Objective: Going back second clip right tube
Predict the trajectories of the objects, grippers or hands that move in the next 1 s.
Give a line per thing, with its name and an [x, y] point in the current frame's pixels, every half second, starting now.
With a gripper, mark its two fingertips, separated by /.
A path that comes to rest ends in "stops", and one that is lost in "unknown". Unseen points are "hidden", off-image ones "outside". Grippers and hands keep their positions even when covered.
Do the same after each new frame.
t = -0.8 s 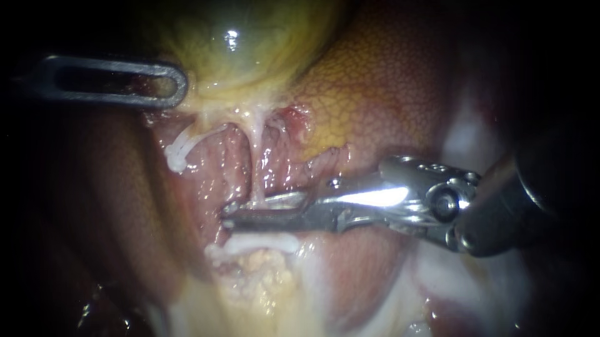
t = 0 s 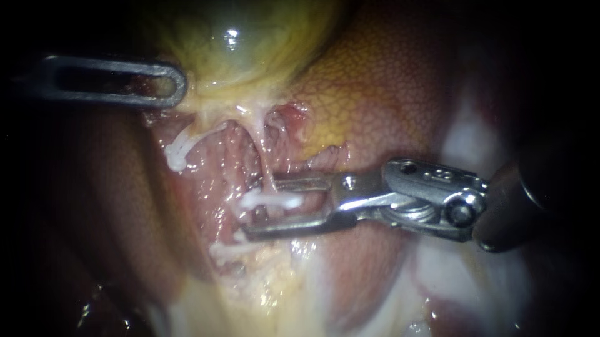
right gripper: [260, 183]/[242, 233] [317, 171]/[310, 234] [359, 161]/[359, 228]

